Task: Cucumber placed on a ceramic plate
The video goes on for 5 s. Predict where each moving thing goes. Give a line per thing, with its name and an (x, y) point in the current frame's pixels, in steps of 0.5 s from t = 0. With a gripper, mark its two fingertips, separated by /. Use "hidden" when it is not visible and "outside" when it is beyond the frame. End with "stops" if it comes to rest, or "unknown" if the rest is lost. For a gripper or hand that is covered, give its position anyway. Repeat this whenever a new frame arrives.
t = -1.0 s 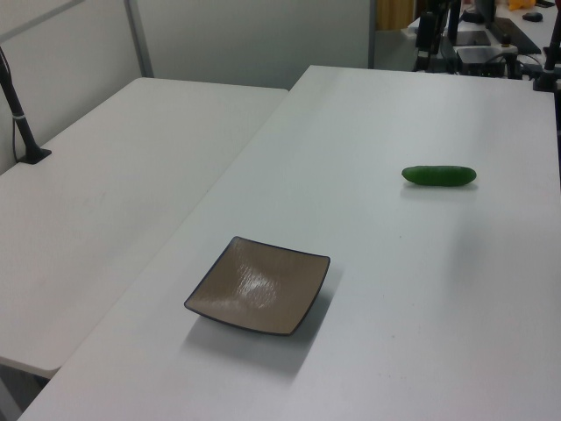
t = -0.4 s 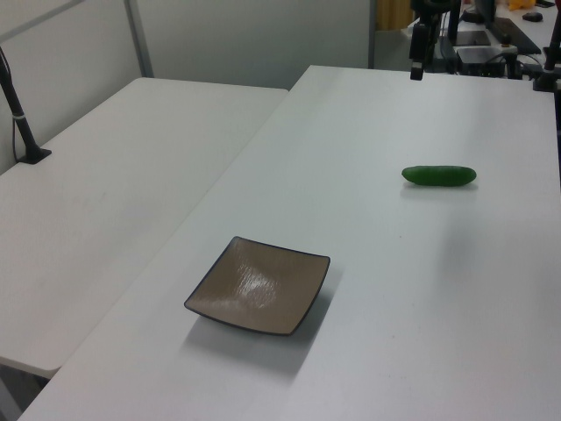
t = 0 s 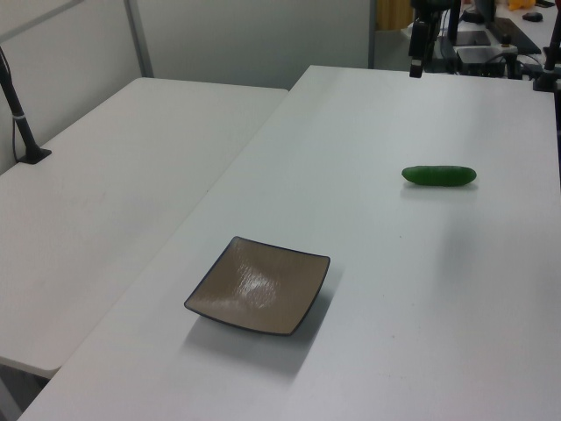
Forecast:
green cucumber: (439, 175) (439, 175) (439, 175) (439, 175) (439, 175) (439, 175) (439, 175) (439, 175) (439, 175) (441, 172) (442, 131)
gripper: (426, 62)/(415, 78) (408, 75)/(398, 91) (413, 73)/(403, 89) (432, 72)/(427, 87) (447, 91)/(445, 106) (450, 124)/(449, 139) (447, 145)/(446, 161) (441, 163)/(442, 179) (438, 173)/(439, 185) (440, 175)/(440, 183) (441, 135)/(441, 142)

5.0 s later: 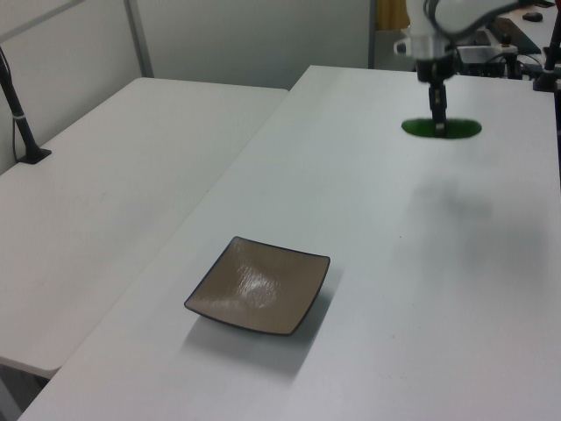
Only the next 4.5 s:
green cucumber: (442, 128) (437, 80) (379, 109) (306, 161) (267, 225) (261, 264) (262, 273) (255, 285) stops
gripper: (441, 130)/(441, 138) (435, 82)/(438, 89) (399, 98)/(401, 105) (300, 161)/(295, 169) (263, 230)/(257, 239) (261, 264)/(255, 274) (264, 267)/(256, 279) (265, 240)/(252, 260) (326, 170)/(314, 191) (423, 71)/(406, 88)

